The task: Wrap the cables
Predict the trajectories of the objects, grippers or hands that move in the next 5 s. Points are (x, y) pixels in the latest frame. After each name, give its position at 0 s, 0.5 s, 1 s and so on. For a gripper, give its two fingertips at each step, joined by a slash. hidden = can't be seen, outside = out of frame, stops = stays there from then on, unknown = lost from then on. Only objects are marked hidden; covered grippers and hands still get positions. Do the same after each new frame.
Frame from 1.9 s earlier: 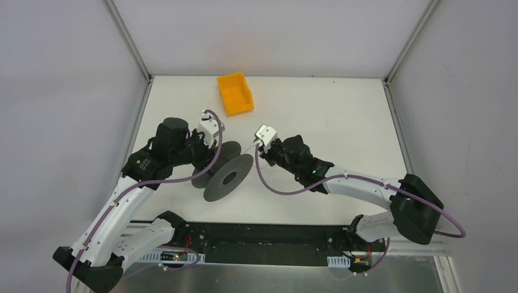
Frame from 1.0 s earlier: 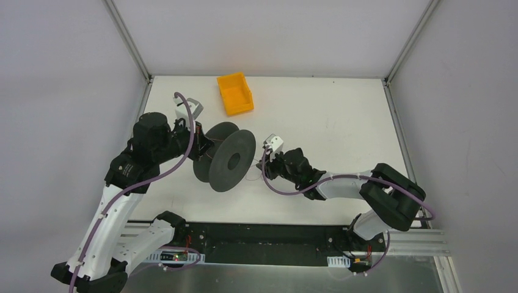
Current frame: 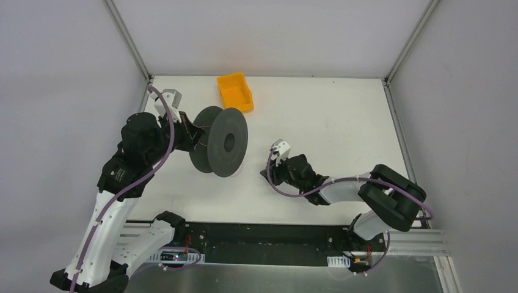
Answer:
dark grey spool: (219, 142) (219, 140) (219, 137) (207, 128) (204, 127) (206, 143) (211, 160) (216, 166) stops
thin red wire: (234, 164) (230, 164) (231, 164) (236, 164) (230, 166) (217, 158) (215, 152) (222, 151) (228, 152) (231, 153) (234, 153)
robot's left gripper: (204, 128)/(205, 128) (204, 127)/(204, 127) (203, 124)/(203, 124) (193, 121)/(193, 120) (190, 116)/(190, 116) (194, 130)/(195, 130) (203, 146)/(203, 146) (211, 152)/(211, 153) (213, 152)/(213, 152) stops
robot's right gripper: (261, 172)/(265, 168) (245, 167)/(249, 162) (242, 162)/(246, 159) (249, 174)/(249, 174) (249, 187)/(249, 187) (232, 158)/(232, 158) (227, 135)/(227, 135) (242, 130)/(242, 130) (262, 134)/(262, 134) (266, 139)/(266, 139) (272, 143)/(272, 143)

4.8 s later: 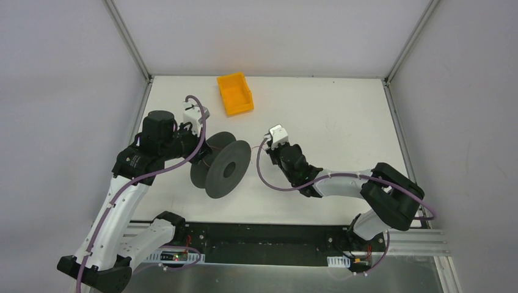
dark grey spool: (220, 165) (220, 164) (219, 164) (222, 161) (222, 148) (220, 133) (208, 133) (202, 135) (200, 138) (199, 138) (199, 142)
thin red wire: (233, 153) (236, 153) (239, 153) (241, 152) (238, 156) (233, 159) (220, 160) (215, 160) (214, 163) stops
robot's left gripper: (213, 149)/(213, 149) (213, 148)/(213, 148) (212, 148)/(212, 148) (212, 146)/(213, 146) (212, 131)/(212, 131) (204, 126)/(204, 125) (192, 126)/(192, 126) (186, 132)/(186, 132) (185, 133)/(185, 133) stops
robot's right gripper: (270, 142)/(271, 142) (275, 145)/(277, 144) (279, 146)/(280, 145) (279, 151)/(279, 151) (267, 162)/(267, 162) (249, 166)/(249, 166) (235, 172)/(235, 172) (231, 177)/(231, 177) (228, 183)/(228, 183) (230, 188)/(230, 188) (231, 193)/(231, 193)

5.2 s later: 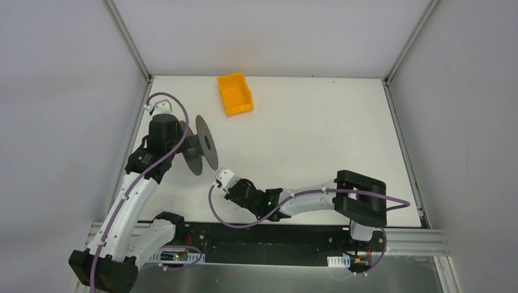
dark grey spool: (198, 146) (206, 153) (201, 155) (207, 165) (211, 165) (220, 165) (227, 173) (231, 174) (234, 167) stops
thin red wire: (209, 163) (207, 160) (207, 167) (209, 166) (218, 164) (232, 161) (241, 165) (239, 166) (237, 154) stops
robot's left gripper: (185, 138)/(185, 138) (196, 139)/(196, 139) (191, 142)/(191, 142) (196, 148)/(197, 148) (209, 149)/(209, 149) (227, 150)/(227, 150) (228, 160)/(228, 160) (231, 159)/(231, 159) (235, 146)/(235, 147) stops
robot's right gripper: (234, 188)/(234, 188) (224, 158)/(224, 158) (229, 180)/(229, 180) (219, 164)/(219, 164) (225, 149)/(225, 149) (243, 158)/(243, 158) (261, 158)/(261, 158) (256, 166)/(256, 166) (252, 157)/(252, 157) (255, 154)/(256, 154) (258, 158)/(259, 156)

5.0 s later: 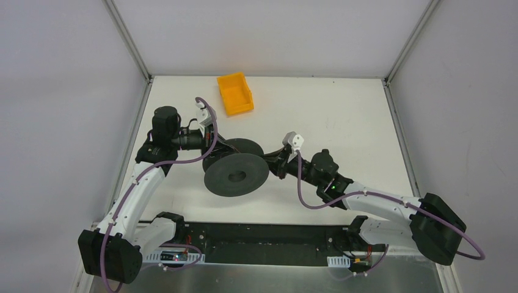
dark grey spool: (236, 167) (236, 168) (236, 168) (235, 168) (234, 166) (232, 162) (229, 160) (228, 161) (228, 160) stops
thin red wire: (237, 152) (237, 154) (238, 157) (243, 178) (245, 189) (244, 184) (237, 178) (231, 174) (229, 173) (228, 172) (226, 169)
robot's left gripper: (235, 146)/(235, 146) (235, 147)/(235, 147) (235, 147)/(235, 147) (235, 147)/(235, 147) (232, 141)/(232, 141) (227, 138)/(227, 138) (223, 142)/(223, 142) (222, 144)/(222, 144) (221, 144)/(221, 144) (219, 143)/(219, 143) (216, 142)/(216, 142)
robot's right gripper: (258, 159)/(259, 157) (265, 162)/(266, 160) (272, 163)/(274, 161) (274, 156)/(276, 153) (276, 167)/(278, 164) (266, 208)/(266, 201) (253, 213)/(250, 206) (256, 223)/(251, 215) (253, 224)/(249, 217) (246, 222)/(246, 222) (239, 206)/(239, 206)

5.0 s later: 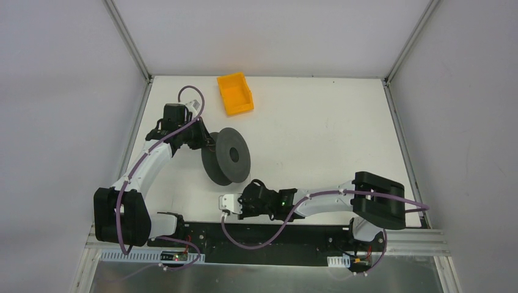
dark grey spool: (226, 157) (225, 155) (226, 155) (227, 154) (227, 152) (228, 150) (229, 149) (228, 149) (225, 147) stops
thin red wire: (226, 168) (224, 164) (223, 161) (223, 160) (223, 157) (224, 156) (225, 155) (225, 155) (223, 155) (220, 154) (218, 153)
robot's right gripper: (239, 205)/(239, 205) (233, 190)/(233, 190) (233, 178)/(233, 178) (234, 172)/(234, 172) (234, 169)/(234, 169) (235, 164)/(235, 164) (233, 158)/(233, 158) (233, 157)/(233, 157) (234, 161)/(234, 161) stops

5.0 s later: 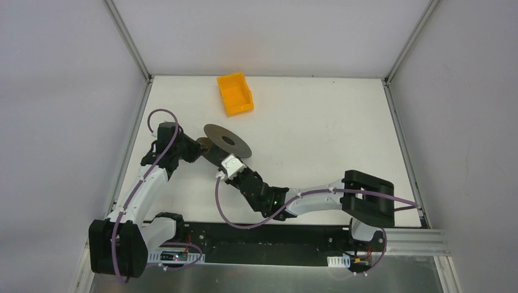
robot's right gripper: (233, 162)/(233, 162) (236, 160)/(236, 160) (237, 155)/(237, 155) (231, 154)/(231, 154) (229, 155)/(229, 155) (231, 152)/(231, 152) (232, 152)/(232, 152) (230, 151)/(230, 151) (227, 154)/(227, 154) (227, 157)/(228, 157) (230, 160)/(234, 156)

